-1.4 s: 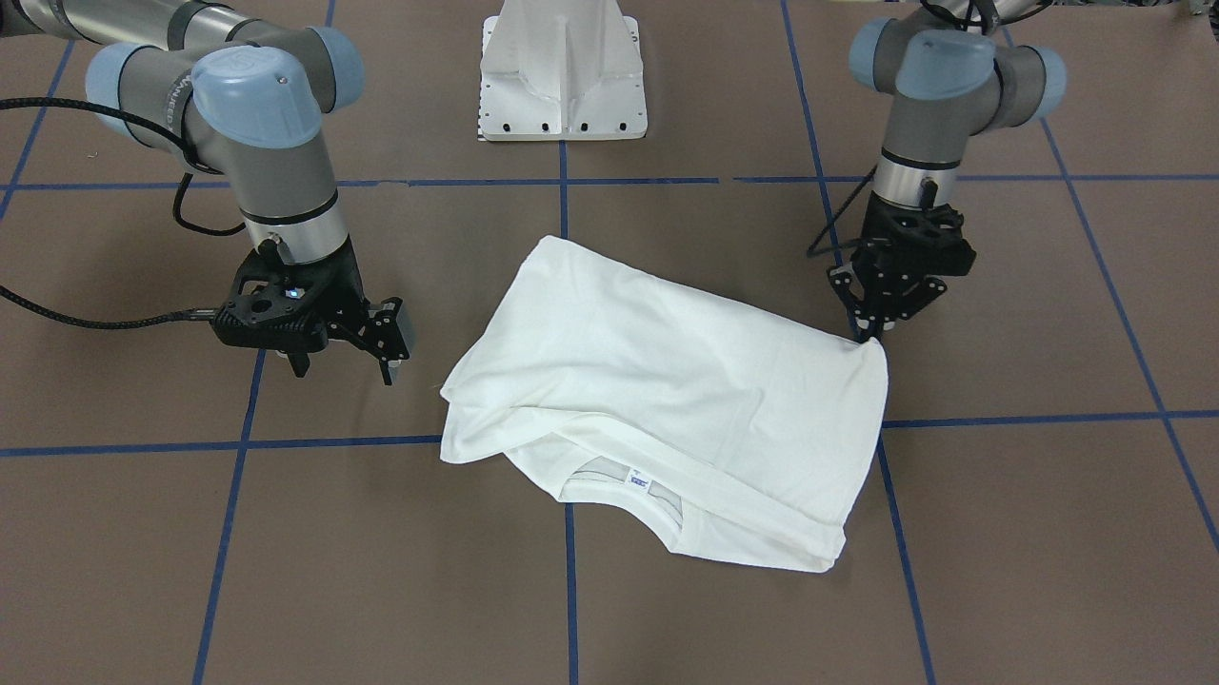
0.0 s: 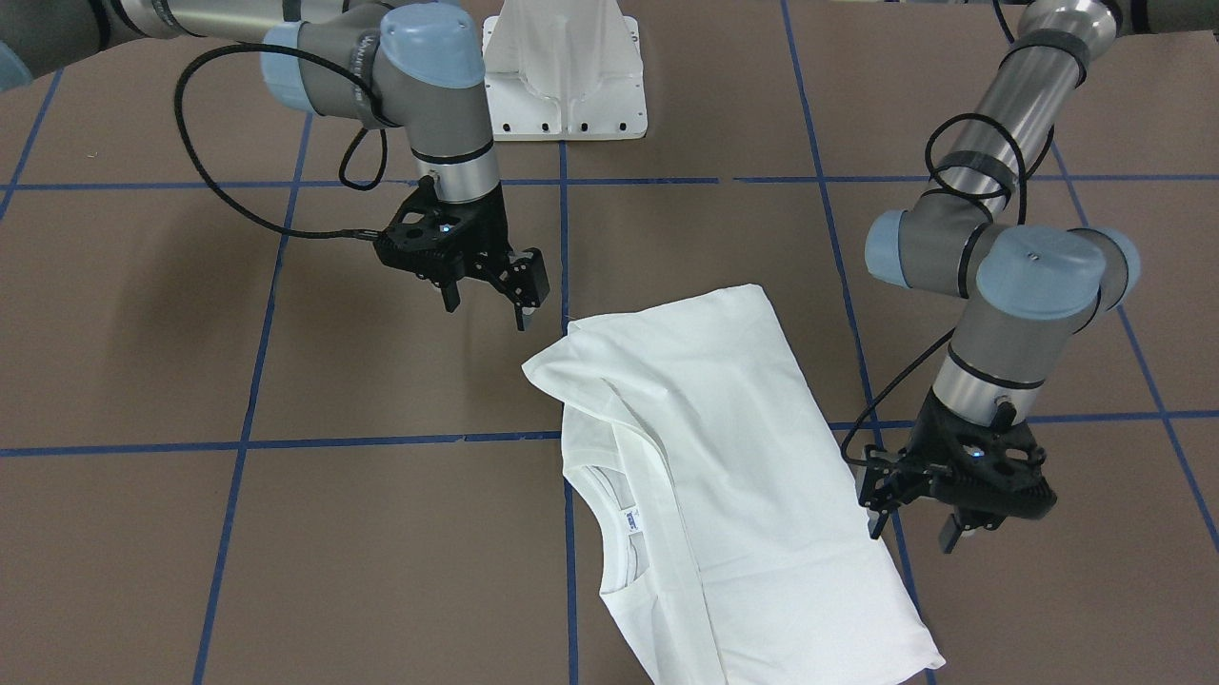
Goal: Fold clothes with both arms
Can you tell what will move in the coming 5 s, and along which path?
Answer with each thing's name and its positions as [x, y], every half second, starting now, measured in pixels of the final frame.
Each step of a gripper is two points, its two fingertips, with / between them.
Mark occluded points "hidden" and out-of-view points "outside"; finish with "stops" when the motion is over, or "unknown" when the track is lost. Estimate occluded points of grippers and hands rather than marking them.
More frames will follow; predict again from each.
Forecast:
white T-shirt: [724, 499] [724, 499] [724, 499] [723, 499] [722, 499] [720, 499] [719, 498] [719, 497] [718, 497] [713, 492] [683, 455]
robot's left gripper: [935, 549]/[875, 536] [964, 496]/[880, 478] [949, 483]/[868, 466] [946, 481]/[865, 464] [947, 481]/[867, 464] [938, 478]/[858, 460] [828, 377]/[764, 366] [749, 301]/[703, 301] [739, 302]/[710, 304] [717, 301]/[715, 301] [669, 281]/[667, 281]
robot's right gripper: [523, 327]/[457, 310] [596, 339]/[541, 312] [606, 340]/[560, 313] [603, 339]/[561, 314] [603, 336]/[585, 325] [588, 346]/[585, 344] [579, 353]/[575, 350] [580, 350]/[576, 347] [575, 348]/[572, 346] [566, 345]/[563, 343] [531, 317]/[527, 315]

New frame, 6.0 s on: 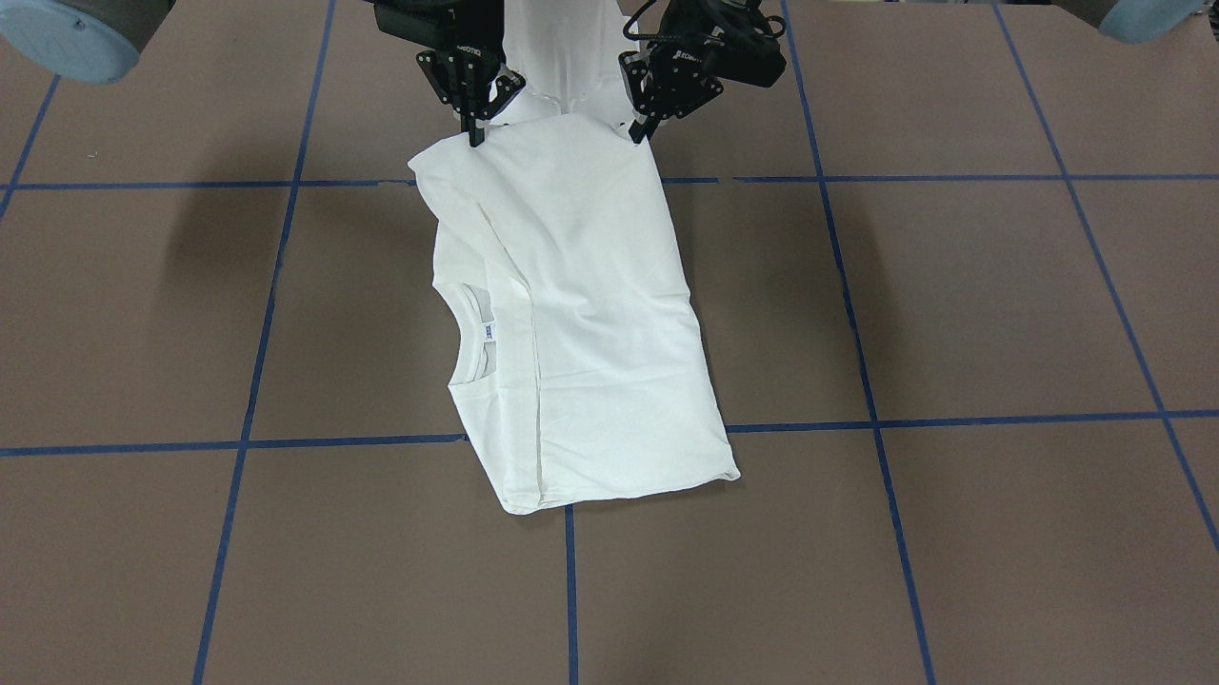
white T-shirt: [577, 320] [581, 342] [592, 387] [605, 434] [605, 442] stops
robot's left gripper: [639, 142]/[636, 141] [664, 203]/[661, 203] [692, 321]/[689, 322] [721, 437]/[719, 438] [725, 489]/[714, 490] [753, 473]/[683, 475] [738, 466]/[668, 467] [785, 547]/[711, 557] [796, 576]/[716, 585] [855, 454]/[768, 444] [1102, 352]/[1004, 329]
robot's right gripper: [475, 146]/[471, 144] [481, 214]/[477, 213] [505, 332]/[501, 330] [518, 413]/[514, 411] [538, 463]/[517, 455] [566, 468]/[494, 444] [547, 460]/[471, 440] [540, 461]/[463, 441] [531, 463]/[456, 446] [462, 465]/[382, 456] [176, 471]/[81, 484]

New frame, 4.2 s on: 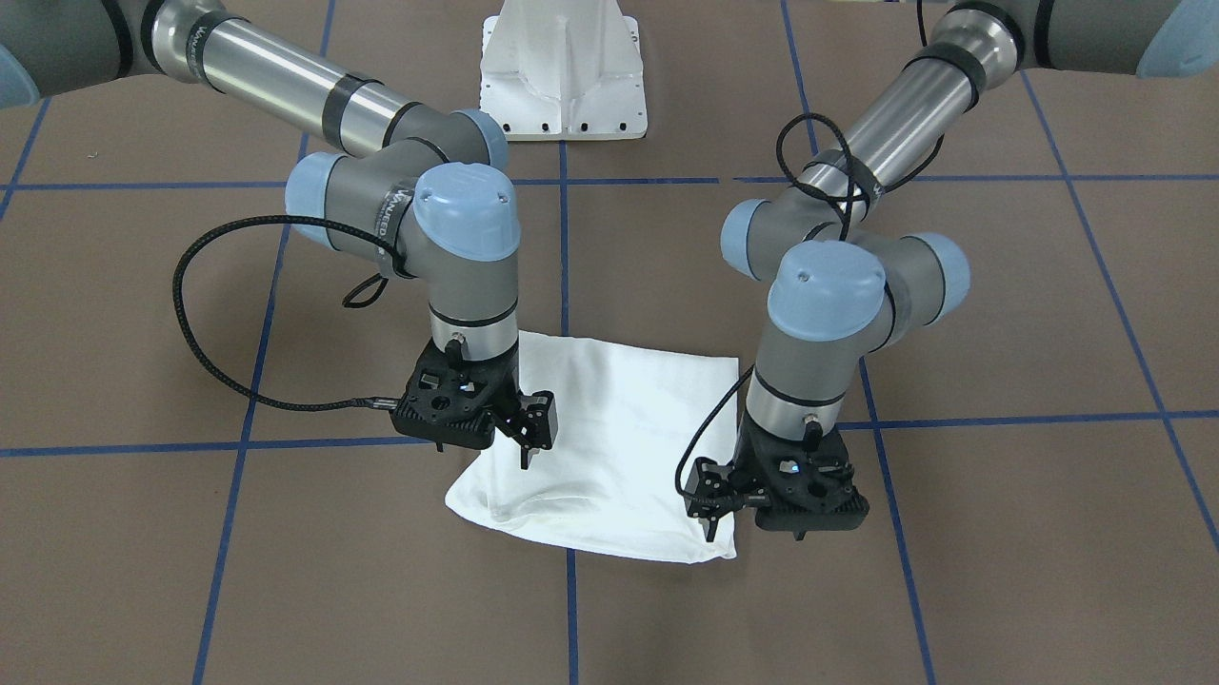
robot's left gripper: [792, 537]/[711, 538] [926, 407]/[835, 391] [1196, 320]/[1097, 299] outside outside outside stops
robot's right gripper: [523, 463]/[447, 447] [382, 467]/[298, 464] [41, 451]/outside outside outside outside stops

